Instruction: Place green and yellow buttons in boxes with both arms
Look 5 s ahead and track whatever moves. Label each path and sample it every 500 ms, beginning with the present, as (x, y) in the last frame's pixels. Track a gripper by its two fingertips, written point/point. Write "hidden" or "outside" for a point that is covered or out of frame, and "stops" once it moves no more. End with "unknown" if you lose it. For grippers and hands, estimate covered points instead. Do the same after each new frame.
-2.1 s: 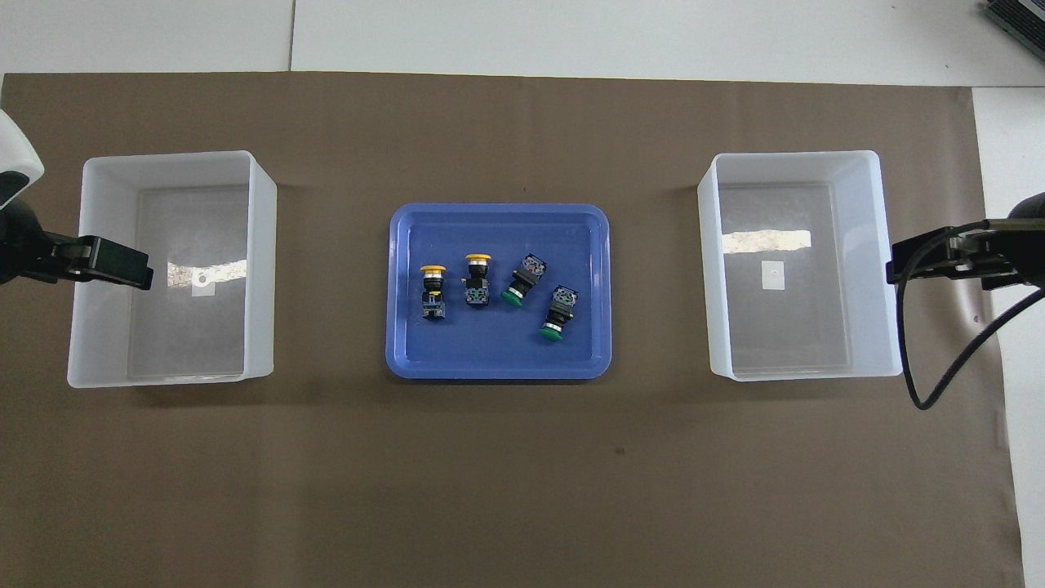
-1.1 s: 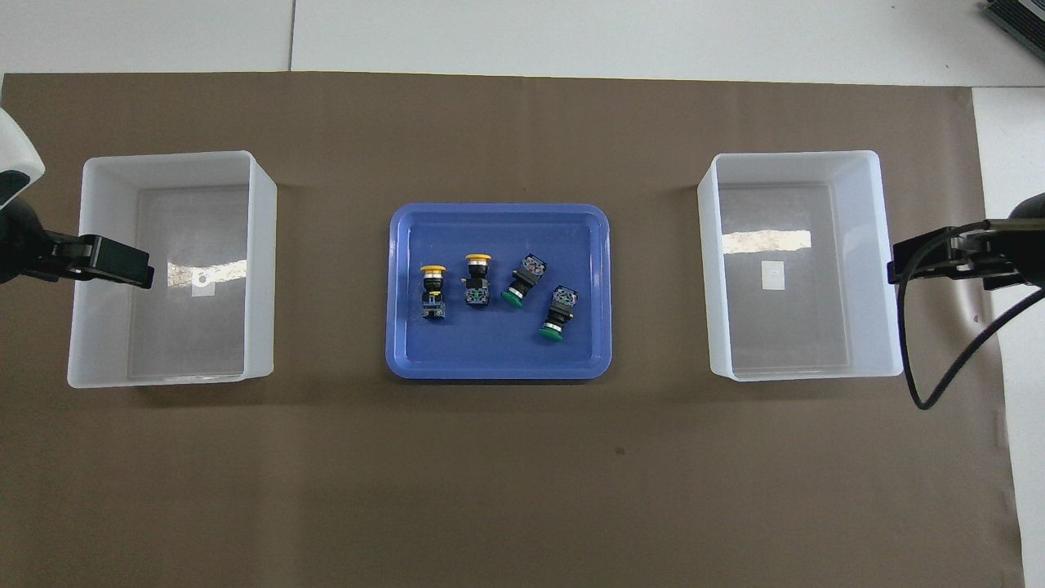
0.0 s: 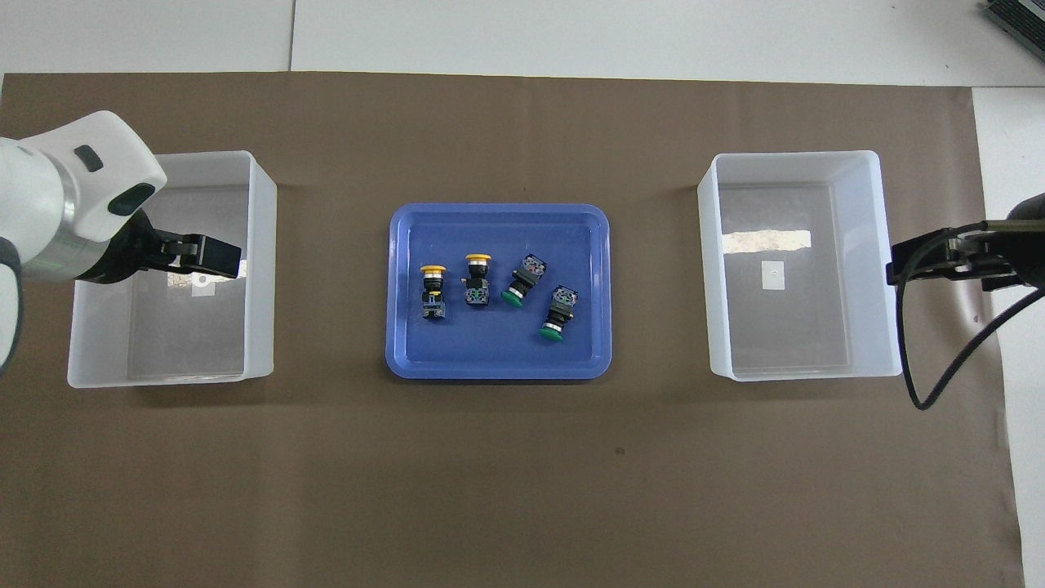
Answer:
yellow push button: (433, 292) (433, 292) (433, 292) (433, 292) hidden hidden hidden (270, 222) (181, 198) (169, 196) (186, 199)
robot's left gripper: (222, 265)/(138, 259) (342, 277)/(271, 277) (412, 296)/(348, 299) (445, 301)/(387, 305) (456, 307)/(403, 311) (438, 305)/(419, 307) (390, 281)/(368, 284) (285, 245)/(262, 247) (180, 219)/(156, 218) (191, 216)/(169, 215) (205, 216)/(184, 215)
robot's right gripper: (984, 279)/(895, 274) (984, 279)/(894, 274) (982, 281)/(893, 276) (982, 281)/(893, 276) (981, 282)/(892, 278) (979, 281)/(889, 276) (891, 261)/(805, 245) (683, 241)/(616, 215) (581, 255)/(524, 228) (553, 267)/(500, 241) (547, 284)/(501, 259)

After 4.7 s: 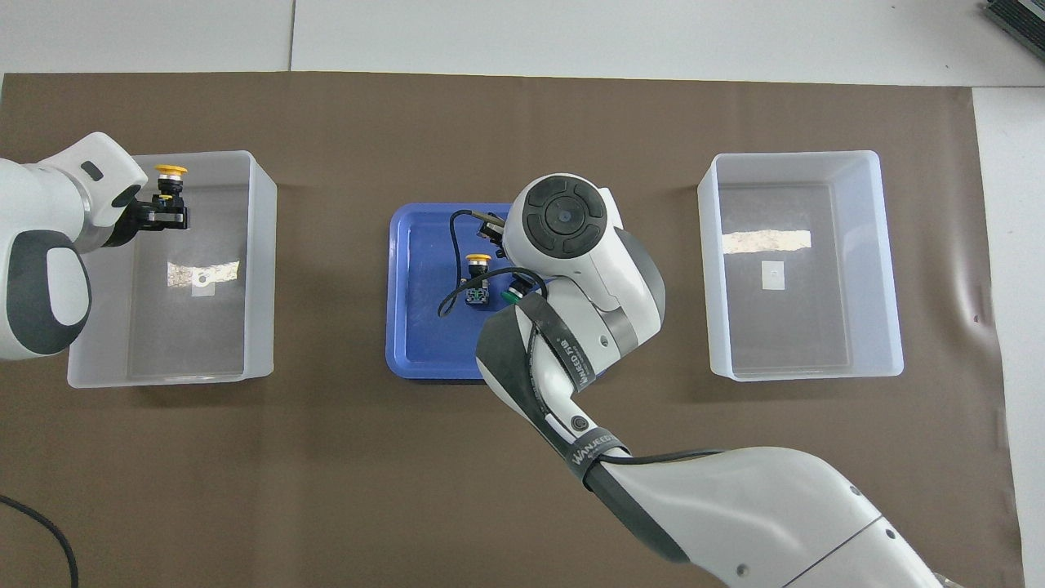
yellow push button: (170, 196) (198, 202) (200, 204) (206, 224) (206, 224) hidden hidden (206, 224) stops
green push button: (524, 279) (524, 279) (524, 279) hidden (606, 232) (739, 222) (831, 217) (813, 225) (796, 233) (791, 242) hidden
robot's left gripper: (199, 216)/(178, 215) (207, 218)/(186, 217) (209, 212)/(184, 211) (213, 198)/(161, 196) (208, 206)/(141, 200) (280, 225)/(212, 217) (385, 253)/(319, 246) (471, 287)/(412, 285) (503, 294)/(448, 296) (499, 294)/(460, 295) (488, 292)/(465, 293)
robot's right gripper: (550, 271)/(500, 246) (546, 289)/(503, 265) (544, 290)/(509, 271) (539, 287)/(518, 275) (602, 239)/(576, 225) (786, 204)/(756, 196) (835, 219)/(809, 216) (807, 230)/(784, 223) (801, 244)/(777, 236) (832, 228)/(776, 210) (801, 204)/(735, 193)

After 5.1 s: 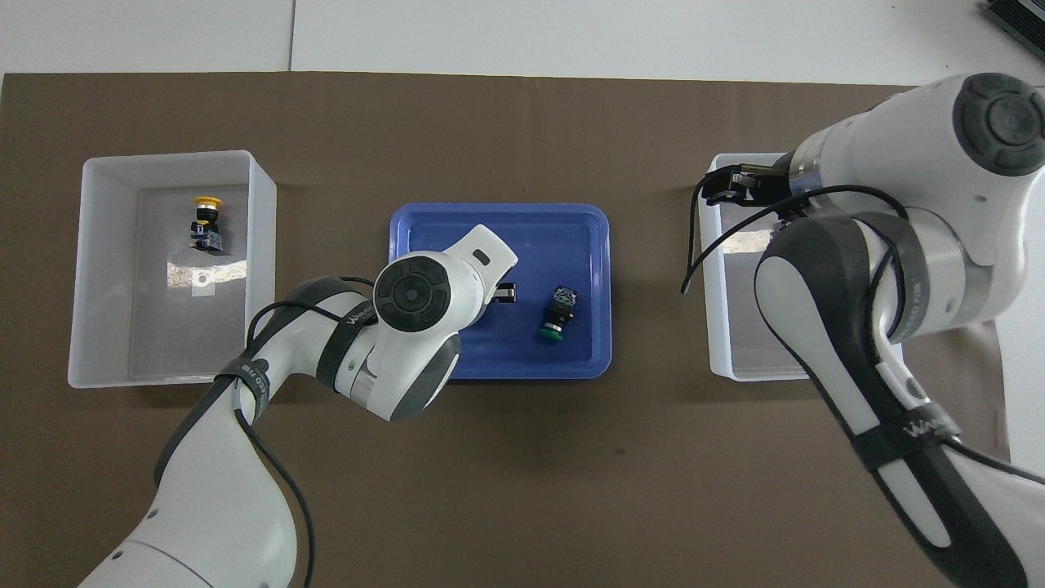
yellow push button: hidden hidden (204, 194) (149, 197) (143, 202) (169, 223) (185, 226) stops
green push button: (558, 314) (558, 314) hidden hidden hidden hidden (741, 229) (805, 265) (808, 290) (795, 301) (770, 304)
robot's left gripper: (486, 291)/(462, 292) (393, 253)/(366, 256) (253, 218)/(224, 222) (158, 213)/(129, 217) (158, 218)/(132, 220) (186, 243)/(161, 245) (196, 237)/(167, 239) (190, 222)/(128, 225) (189, 232)/(122, 232) (201, 260)/(123, 256) (145, 242)/(55, 237)
robot's right gripper: (776, 210)/(710, 197) (641, 249)/(582, 229) (572, 299)/(518, 283) (587, 303)/(532, 289) (579, 316)/(533, 306) (568, 302)/(540, 296) (721, 224)/(686, 218) (834, 257)/(800, 259) (804, 285)/(774, 288) (809, 287)/(761, 290) (878, 243)/(808, 240)

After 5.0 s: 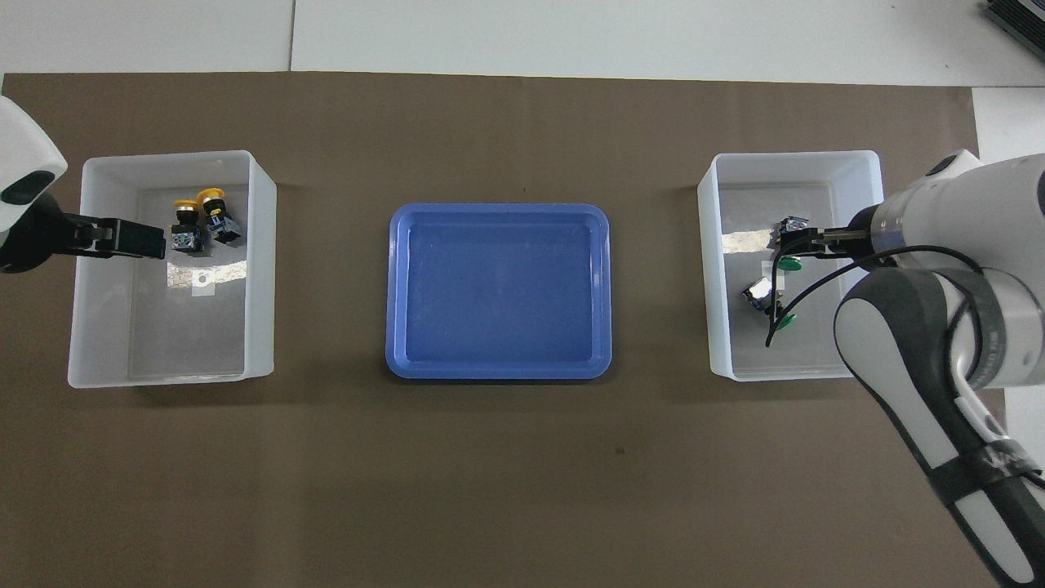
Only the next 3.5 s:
robot's left gripper: (144, 241)/(54, 237) (122, 257)/(28, 252) (113, 269)/(20, 264) (119, 285)/(26, 279) (118, 268)/(25, 262) (113, 260)/(19, 254) (114, 266)/(20, 260) (114, 271)/(20, 265)
robot's right gripper: (882, 242)/(811, 239) (988, 250)/(897, 244) (994, 268)/(902, 262) (1000, 278)/(909, 273) (1005, 278)/(914, 274) stops

